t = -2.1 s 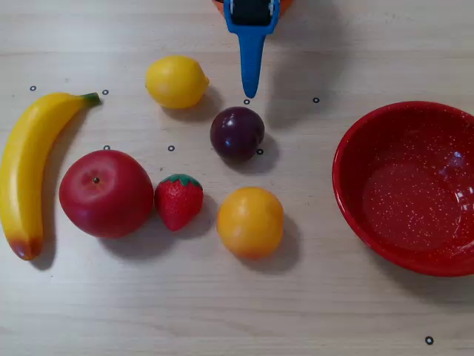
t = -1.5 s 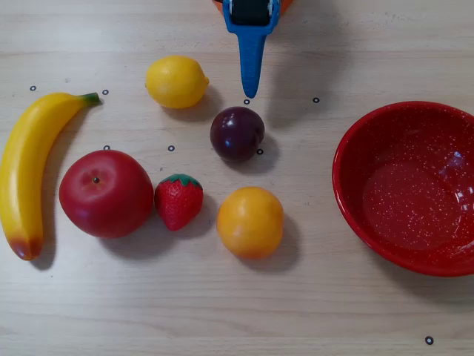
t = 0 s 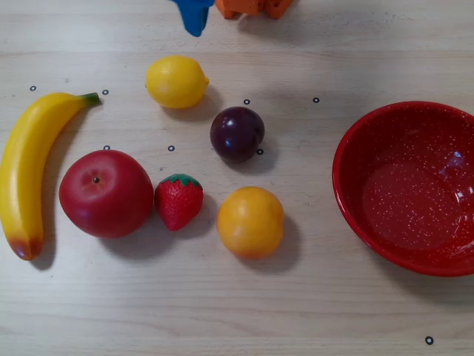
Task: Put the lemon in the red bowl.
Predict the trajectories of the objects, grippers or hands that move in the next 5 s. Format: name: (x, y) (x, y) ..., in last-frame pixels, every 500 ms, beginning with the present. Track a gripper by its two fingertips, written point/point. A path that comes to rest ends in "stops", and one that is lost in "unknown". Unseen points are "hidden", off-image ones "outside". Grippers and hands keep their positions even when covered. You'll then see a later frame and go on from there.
blue gripper: (196, 36)/(199, 30) (180, 63)/(186, 24) (179, 93)/(180, 21) (165, 108)/(170, 32) (173, 124)/(168, 44) (173, 134)/(167, 53) (179, 140)/(170, 58) (182, 144)/(172, 60) (181, 146)/(172, 61) (180, 147)/(171, 62) (181, 142)/(171, 62)

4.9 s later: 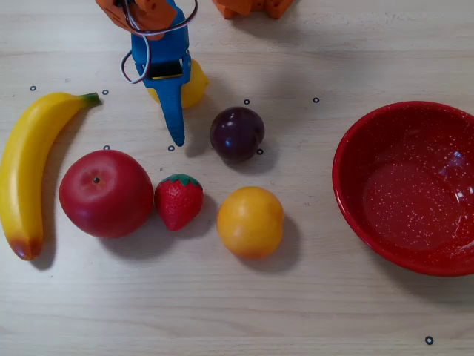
yellow lemon: (177, 82) (178, 84) (175, 81) (164, 46) (232, 50) (320, 62) (399, 82) (432, 123) (430, 146) (437, 217) (421, 202)
blue gripper: (180, 145)/(171, 62) (184, 129)/(172, 63) (179, 117)/(170, 59) (161, 86)/(160, 29) (239, 87)/(223, 33) (340, 96)/(304, 47) (431, 111)/(377, 68) (471, 149)/(415, 117) (465, 175)/(415, 139) (462, 168)/(428, 148) (388, 123)/(383, 118)

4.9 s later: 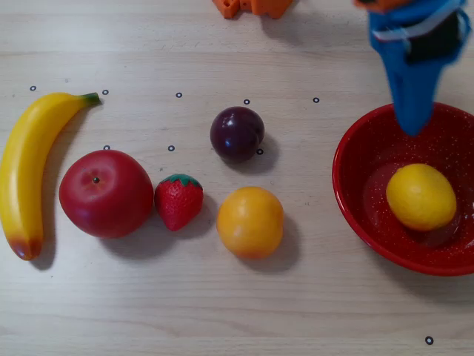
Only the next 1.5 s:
yellow lemon: (421, 197) (422, 225) (407, 205) (419, 203)
blue gripper: (413, 134)/(408, 129) (285, 79)/(284, 74) (239, 86)/(240, 82) (244, 103)/(244, 98)

